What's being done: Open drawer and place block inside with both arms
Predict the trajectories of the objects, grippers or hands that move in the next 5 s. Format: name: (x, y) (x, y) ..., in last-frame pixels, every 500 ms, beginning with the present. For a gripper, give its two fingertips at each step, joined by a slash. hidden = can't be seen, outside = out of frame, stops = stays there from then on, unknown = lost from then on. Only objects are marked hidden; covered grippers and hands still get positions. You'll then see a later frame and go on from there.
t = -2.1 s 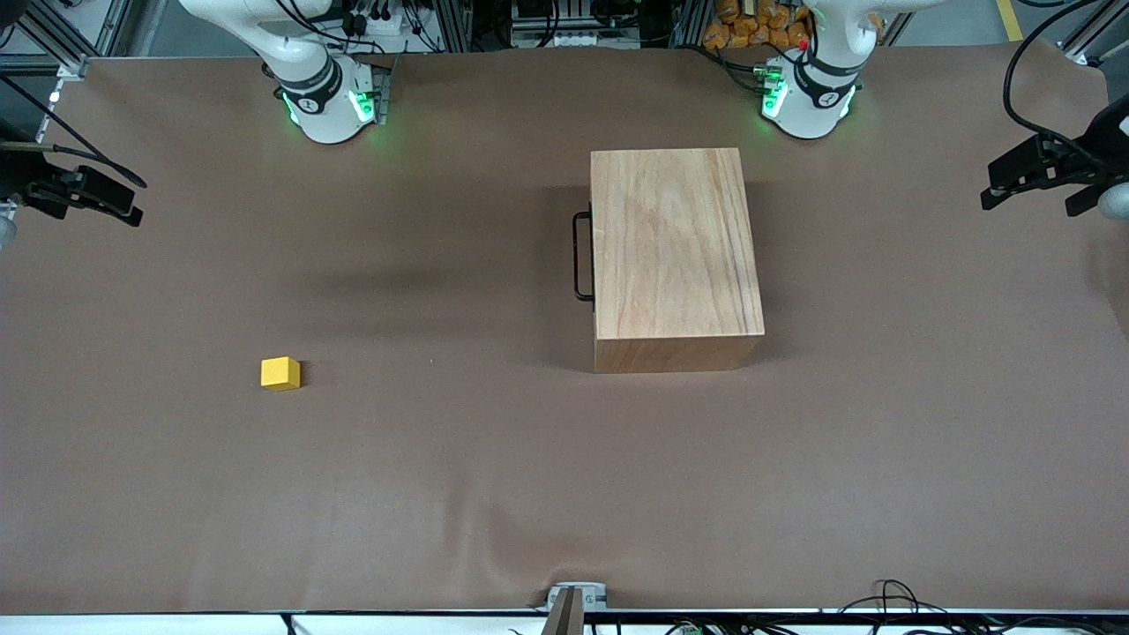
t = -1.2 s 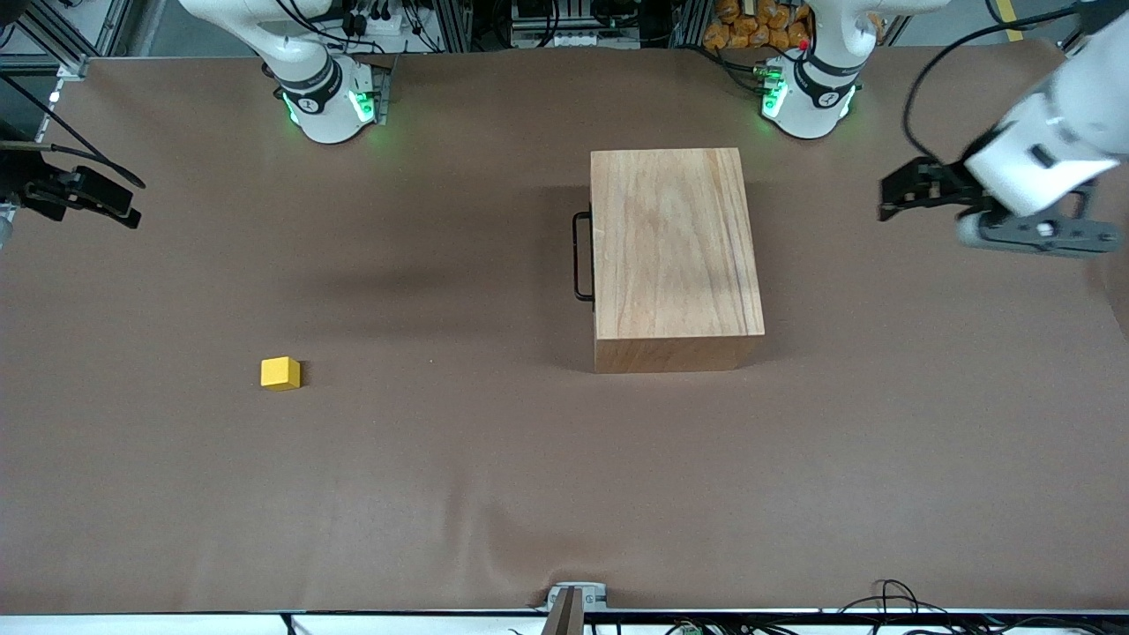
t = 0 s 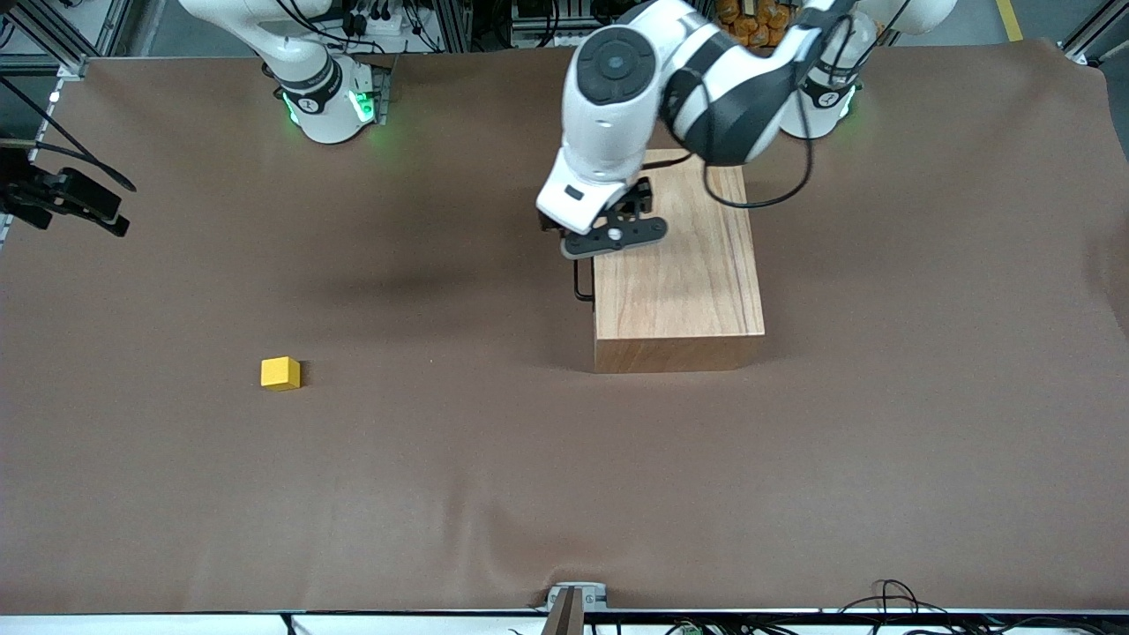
wooden drawer with black handle: (663, 258) (663, 258) (663, 258) (663, 258) (663, 258) (655, 258) (639, 258) (625, 258) (613, 258) (601, 258) (588, 258)
robot's left gripper: (564, 231)/(622, 220) (521, 250)/(573, 237) (523, 264)/(572, 252) (529, 263)/(578, 253) (531, 264)/(578, 258) (517, 269)/(565, 265) (501, 261)/(549, 259) (486, 260)/(534, 261) (473, 258)/(521, 261) (460, 257)/(509, 262) (449, 251)/(497, 258)
robot's right gripper: (53, 224)/(125, 230) (49, 237)/(121, 244) (93, 270)/(160, 276) (165, 317)/(226, 320) (177, 354)/(234, 358) (209, 371)/(263, 373) (213, 378)/(264, 373) (234, 383)/(283, 375) (250, 380)/(297, 372) (264, 379)/(310, 370) (260, 378)/(305, 369)

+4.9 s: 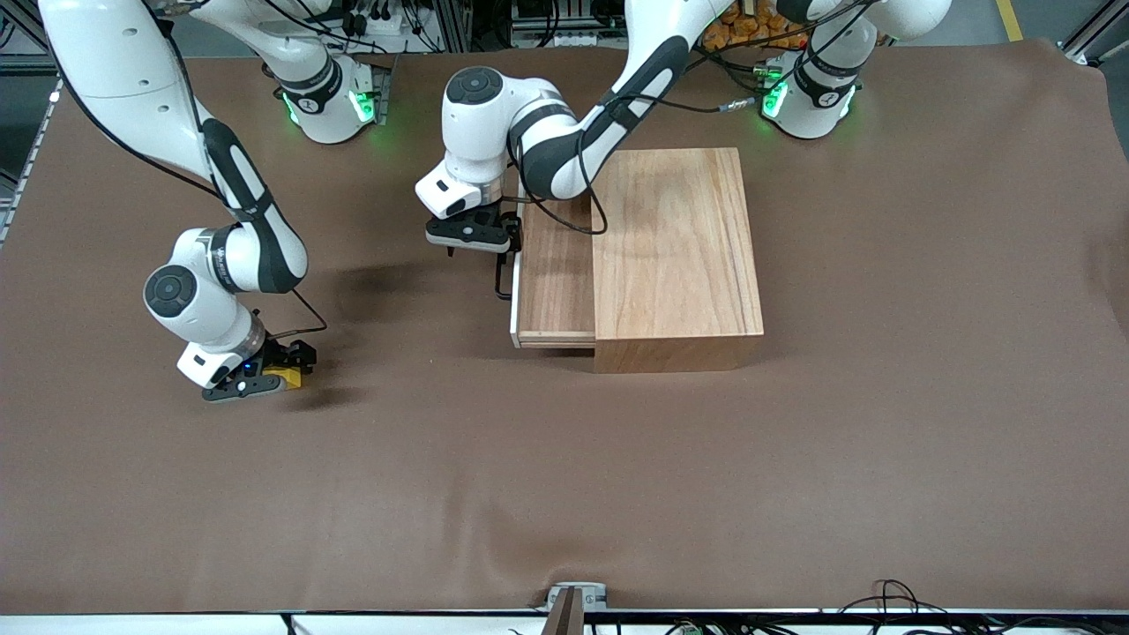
yellow block: (282, 372) (277, 374) (277, 374) (275, 377) (235, 369) (194, 361) (244, 345) (343, 324) (443, 303) (487, 291) (520, 281)
robot's left gripper: (450, 251)/(498, 258) (448, 251)/(496, 258) (449, 250)/(497, 257) (450, 250)/(498, 257) (452, 245)/(500, 250) (447, 222)/(498, 228) (475, 224)/(533, 225) (562, 241)/(628, 239) (697, 261)/(770, 267) (867, 257)/(944, 269) (954, 253)/(1029, 262)
robot's right gripper: (260, 378)/(306, 369) (265, 378)/(292, 372) (264, 378)/(291, 371) (262, 382)/(288, 371) (227, 380)/(253, 363) (180, 365)/(200, 342) (184, 367)/(197, 333) (313, 349)/(316, 313) (428, 326)/(426, 292) (522, 305)/(518, 275) (526, 303)/(521, 273)

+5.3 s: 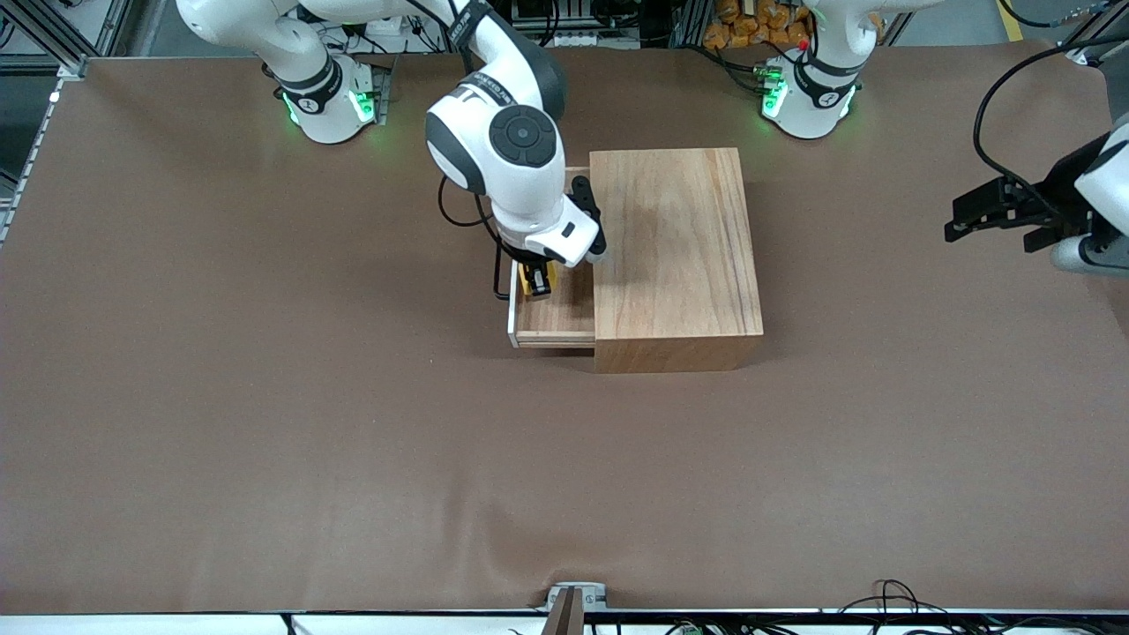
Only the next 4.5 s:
yellow block: (538, 275) (544, 275) (553, 274) (564, 270) stops
robot's left gripper: (950, 235)/(1024, 244) (947, 187)/(1022, 195) (970, 210)/(1046, 213) (980, 212)/(1060, 211) (975, 211)/(1054, 212) stops
robot's right gripper: (538, 292)/(531, 263) (543, 292)/(538, 264) (554, 286)/(551, 258) (571, 288)/(566, 244) (540, 292)/(539, 244) (458, 297)/(469, 244) (299, 323)/(334, 267) (168, 280)/(229, 239) (101, 234)/(171, 220) (73, 201)/(146, 195)

